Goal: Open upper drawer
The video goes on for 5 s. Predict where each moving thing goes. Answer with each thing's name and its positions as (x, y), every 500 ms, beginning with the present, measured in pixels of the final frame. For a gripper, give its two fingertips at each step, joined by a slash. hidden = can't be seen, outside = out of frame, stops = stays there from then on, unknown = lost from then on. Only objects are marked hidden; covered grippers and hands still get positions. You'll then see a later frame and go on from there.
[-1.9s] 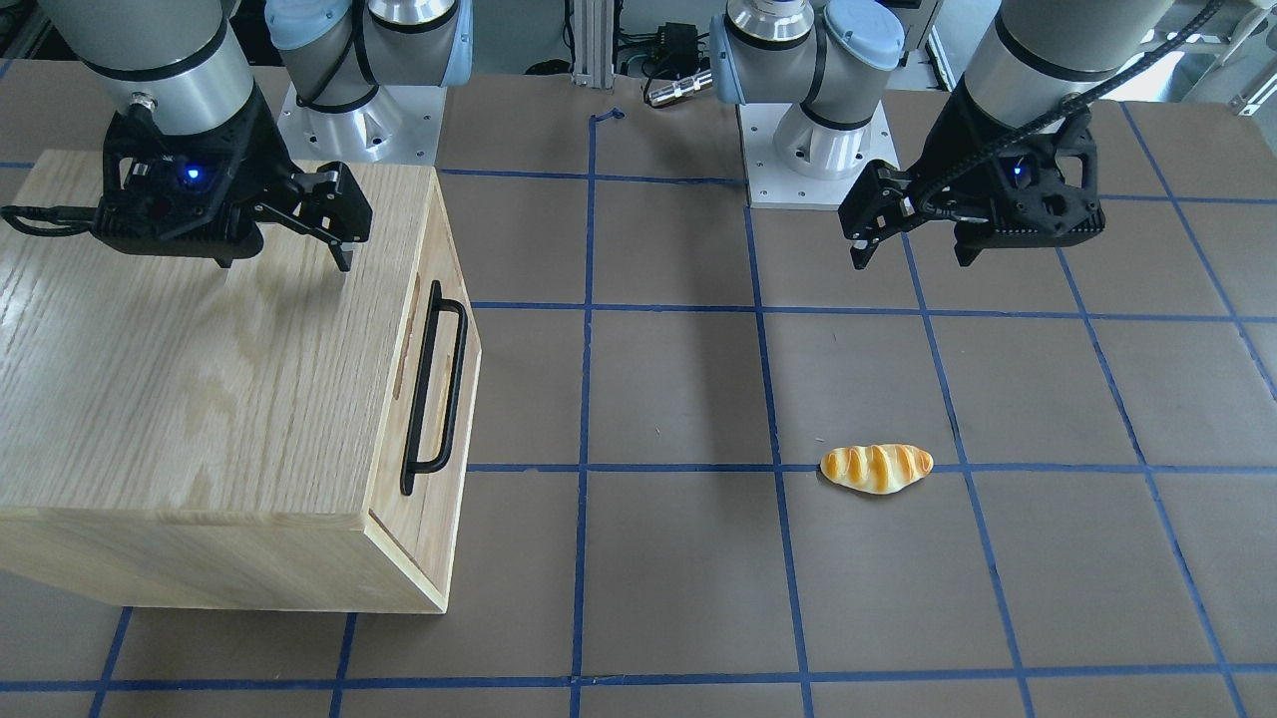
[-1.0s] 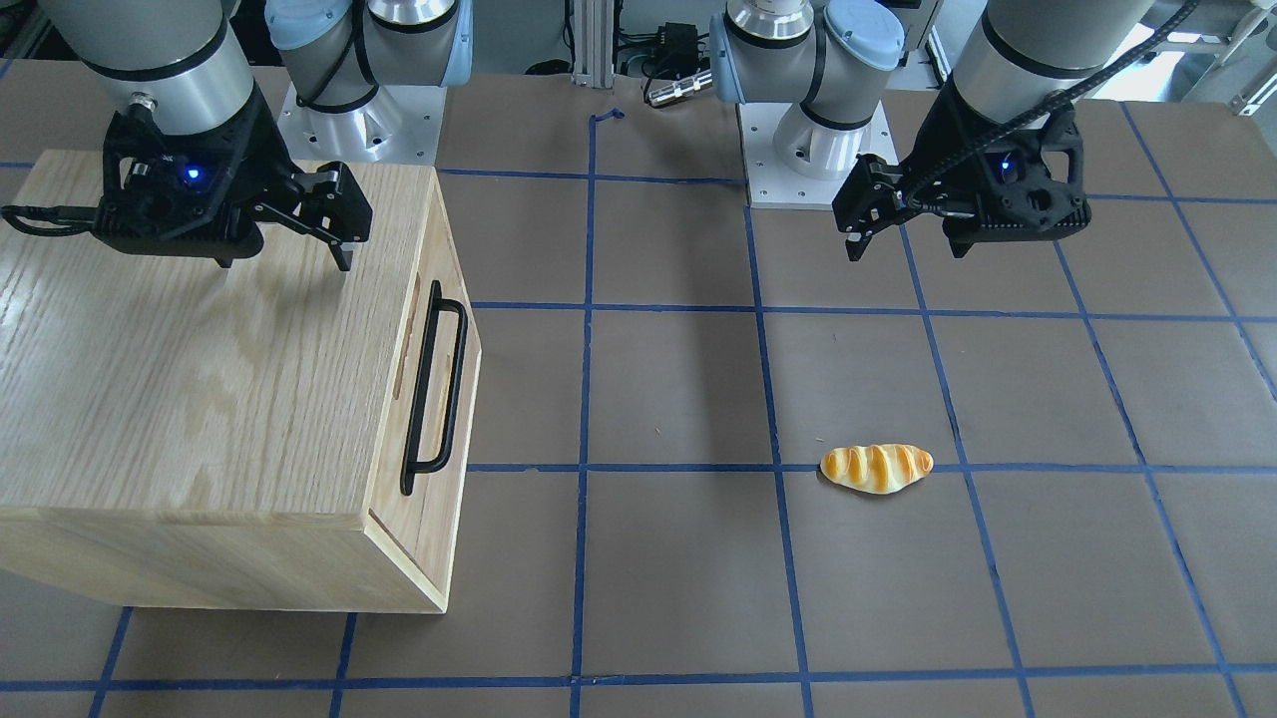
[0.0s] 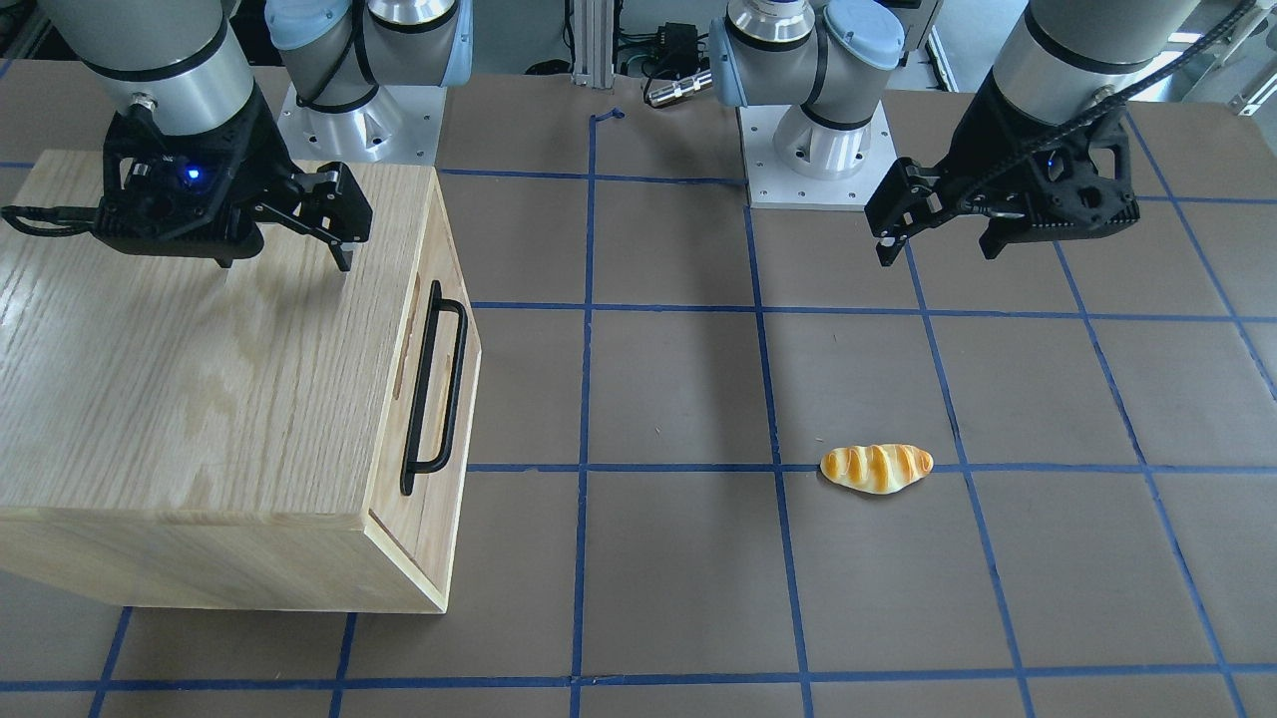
robot's left gripper: (987, 240)/(889, 250) (987, 249)/(889, 256) (925, 281)/(828, 290) (780, 320)/(684, 319) (669, 352)/(573, 347) (607, 373)/(514, 363) (571, 371)/(480, 358) (547, 366)/(457, 351) (541, 370)/(452, 355) (541, 374)/(454, 360) (547, 378)/(459, 364)

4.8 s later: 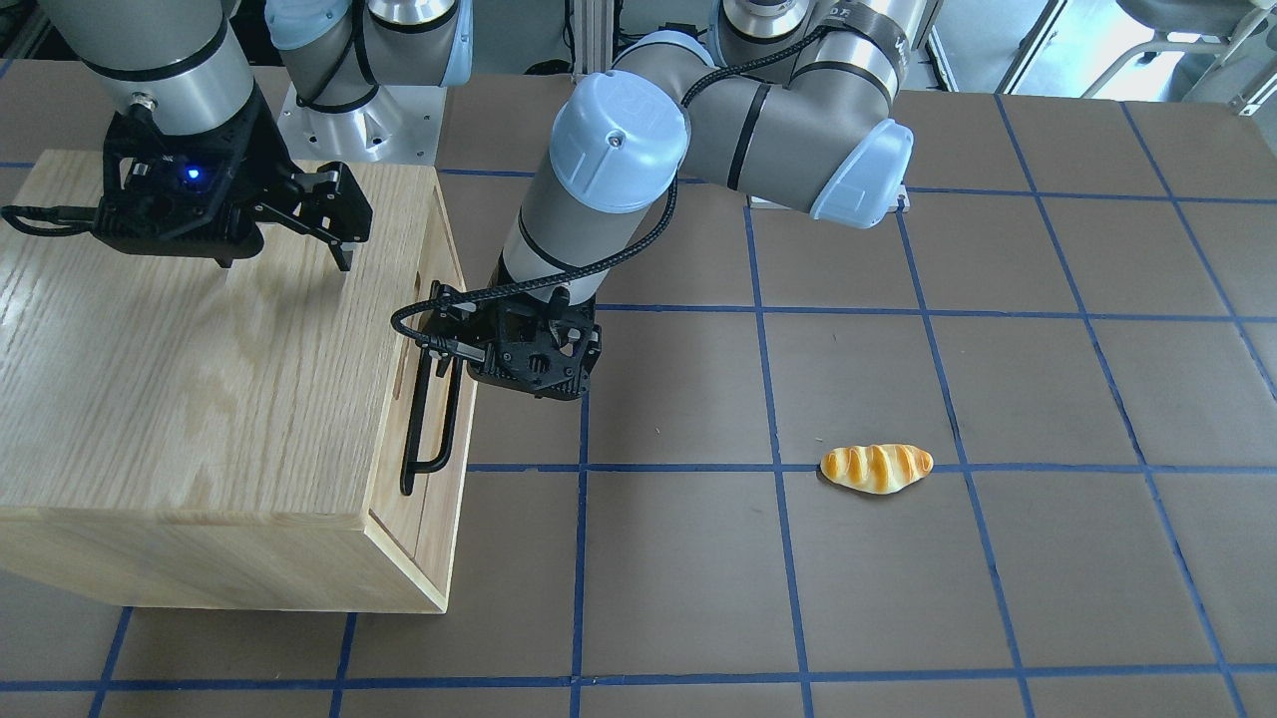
wooden upper drawer with black handle: (239, 375) (247, 375) (255, 375) (269, 376) (283, 376) (296, 377) (311, 377) (331, 377) (350, 378) (371, 379) (389, 379)
robot's left gripper: (543, 376)/(456, 361) (560, 384)/(472, 371) (567, 386)/(479, 373) (576, 391)/(487, 378) (594, 400)/(505, 388) (610, 407)/(521, 396) (631, 408)/(542, 399) (641, 407)/(552, 399) (664, 413)/(575, 405) (680, 417)/(591, 408) (702, 421)/(613, 411)

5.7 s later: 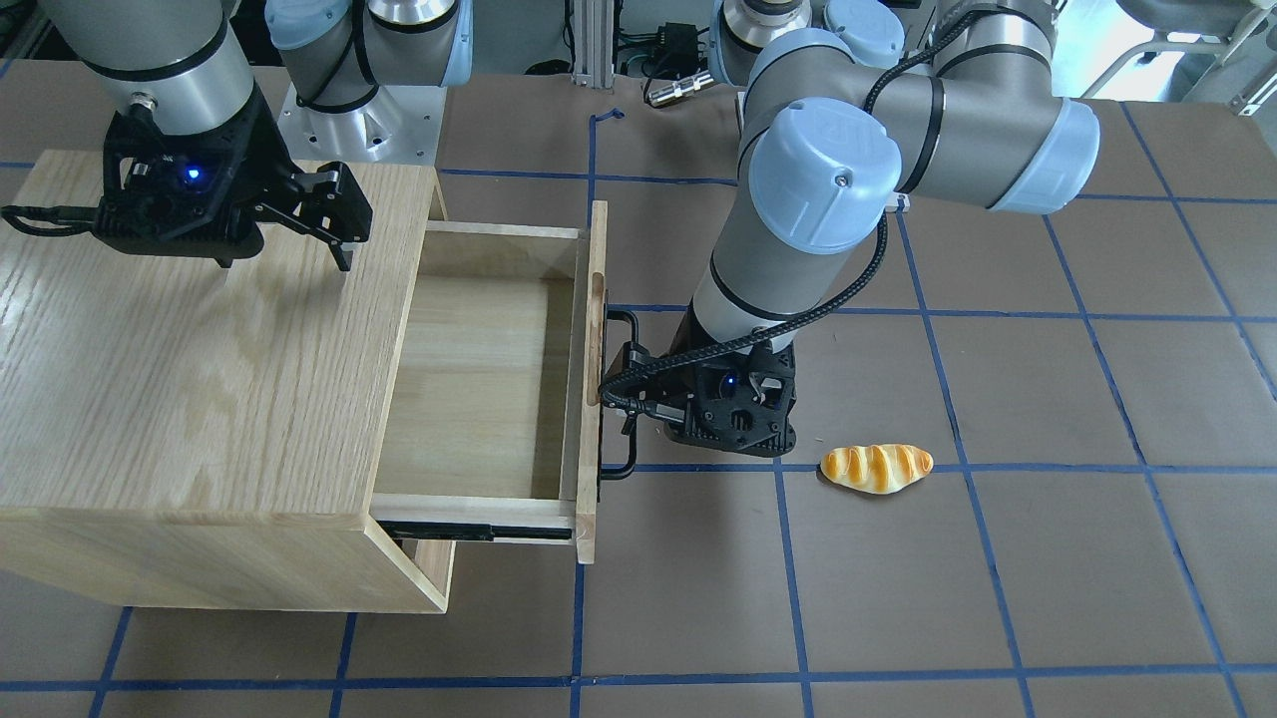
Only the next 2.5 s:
robot's left gripper: (728, 428)/(638, 417) (740, 431)/(650, 419) (761, 410)/(669, 399) (842, 364)/(743, 360) (948, 317)/(849, 323) (970, 293)/(871, 301)

